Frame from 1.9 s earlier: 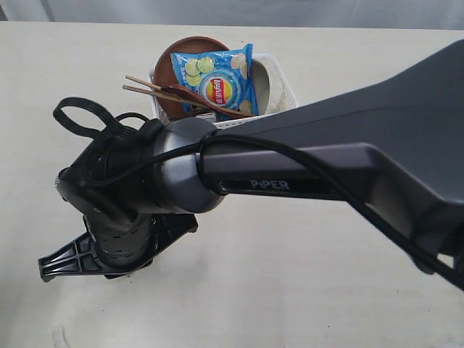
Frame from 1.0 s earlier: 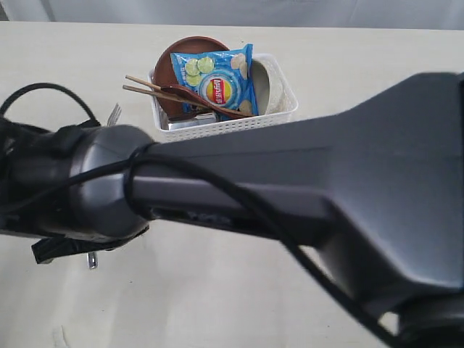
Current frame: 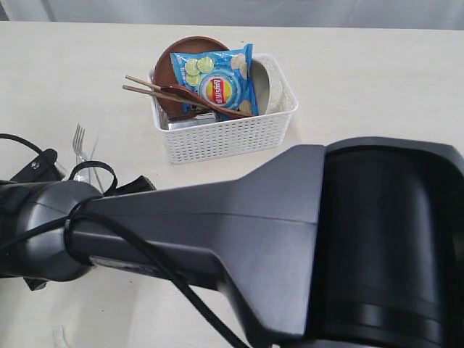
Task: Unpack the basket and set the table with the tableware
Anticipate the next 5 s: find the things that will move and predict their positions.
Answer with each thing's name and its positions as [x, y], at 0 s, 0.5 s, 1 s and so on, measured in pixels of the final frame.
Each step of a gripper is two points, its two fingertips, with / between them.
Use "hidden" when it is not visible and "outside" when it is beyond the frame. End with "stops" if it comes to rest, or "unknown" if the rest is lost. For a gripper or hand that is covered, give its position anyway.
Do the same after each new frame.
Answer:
metal fork: [96, 178] [104, 166] [121, 165] [128, 183] [129, 187] [129, 189] [129, 189] [129, 189] [129, 189] hidden hidden
robot's right gripper: [121, 236]/[122, 235] [133, 219]/[134, 218] [143, 225]/[145, 224] [146, 236]/[149, 234] [130, 246]/[155, 223] [181, 187]/[181, 187] [158, 220]/[158, 220] [155, 230]/[155, 230] [158, 213]/[158, 213] [163, 215]/[163, 215] [138, 244]/[138, 244]

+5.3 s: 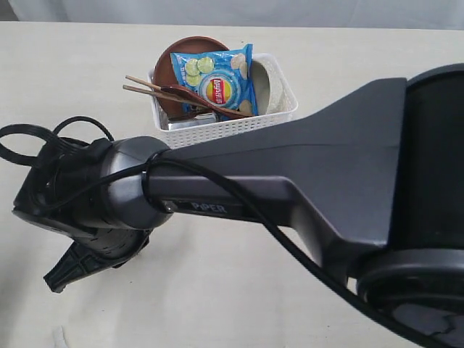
metal fork: hidden [107, 197] [108, 197] [109, 197] [112, 198] [116, 198] stops
metal table knife: hidden [87, 209] [90, 207] [95, 205] [99, 204] [103, 204] [107, 203] [107, 203] [99, 205] [93, 207] [88, 207]
robot's right gripper: [130, 254]/[130, 254] [63, 202]/[63, 202] [68, 212]/[68, 212] [78, 204]/[78, 204] [90, 189]/[90, 189] [96, 187]/[96, 187] [107, 196]/[107, 196] [112, 213]/[112, 213] [97, 219]/[97, 219] [96, 212]/[96, 212] [142, 214]/[142, 214]

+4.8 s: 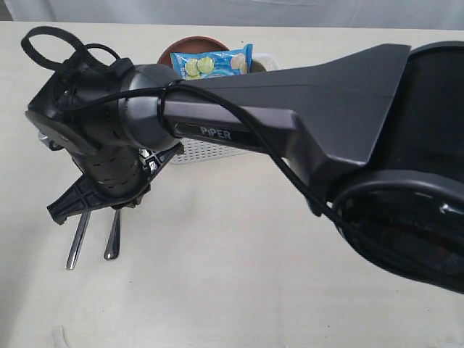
robot's right gripper: [129, 201]/[129, 201] [136, 228]/[136, 228] [123, 236]/[123, 236] [145, 158]/[145, 158] [252, 135]/[252, 135] [328, 94]/[328, 94] [279, 88]/[279, 88] [226, 45]/[228, 44] [203, 93]/[220, 79] [167, 96]/[181, 76] [173, 113]/[190, 82]

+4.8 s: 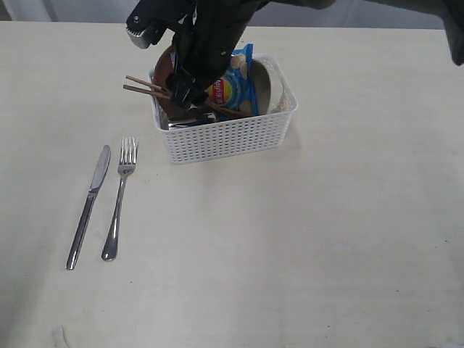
dark wooden spoon: [203, 102] [207, 95] [210, 88] [239, 41] [377, 38] [447, 145] [442, 169] [442, 177] [444, 175] stops
wooden chopstick: [188, 96] [190, 86] [191, 76] [226, 30] [375, 33] [447, 140] [447, 166] [448, 176] stops
robot's right gripper: [178, 109]/[197, 76] [164, 112]/[178, 86] [162, 72]/[167, 63] [187, 14]/[194, 4] [339, 3]/outside [425, 109]/[436, 109] [434, 151]/[447, 152] [427, 144]/[453, 147] [372, 31]/[398, 34] [202, 56]/[222, 40] [173, 98]/[186, 79]

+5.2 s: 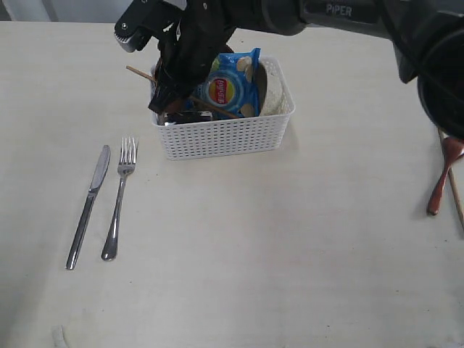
wooden chopstick: [184, 94] [188, 83] [263, 34] [378, 47] [405, 114] [426, 168] stops
brown round plate: [197, 76] [198, 77] [198, 78] [198, 78] [198, 78] [198, 78] [198, 78] [198, 78] [198, 78] [198, 78] [187, 67]
white plastic basket: [222, 109] [222, 111] [222, 111] [222, 111] [222, 111] [222, 111] [222, 111] [222, 111] [222, 111] [222, 111] [185, 107]
blue Lay's chip bag: [220, 86] [221, 87] [222, 87] [222, 87] [222, 87] [222, 87] [222, 87] [222, 87] [222, 87] [222, 87] [196, 75]
pale patterned ceramic bowl: [267, 92] [267, 94] [268, 94] [268, 94] [268, 94] [268, 94] [268, 94] [268, 94] [268, 94] [268, 94] [207, 111]
shiny metal cup: [188, 122] [187, 123] [186, 123] [186, 123] [186, 123] [186, 123] [186, 123] [186, 123] [186, 123] [186, 123] [151, 97]
robot's right gripper: [167, 97]/[180, 77] [172, 91]/[174, 87] outside [403, 32]/[408, 31] [428, 130]/[432, 130] [406, 107]/[434, 113] [294, 22]/[320, 21] [222, 8]/outside [209, 36]/[230, 26] [198, 47]/[215, 36] [202, 46]/[207, 42]

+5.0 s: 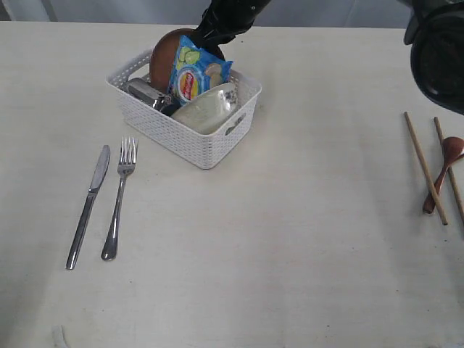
brown round plate: [187, 67] [209, 20] [272, 18] [366, 62] [349, 86] [350, 96] [347, 102] stops
blue Lay's chip bag: [196, 75] [195, 75] [194, 75] [194, 75] [194, 75] [194, 75] [194, 75] [194, 75] [194, 75] [194, 75] [187, 72]
robot's right gripper: [202, 46]/[207, 42] outside outside [395, 46]/[403, 48] [381, 80]/[388, 83] [376, 82]/[400, 90] [306, 21]/[329, 26] [218, 34]/[243, 31] [221, 72]/[244, 69] [191, 93]/[203, 78] [197, 119]/[200, 110]

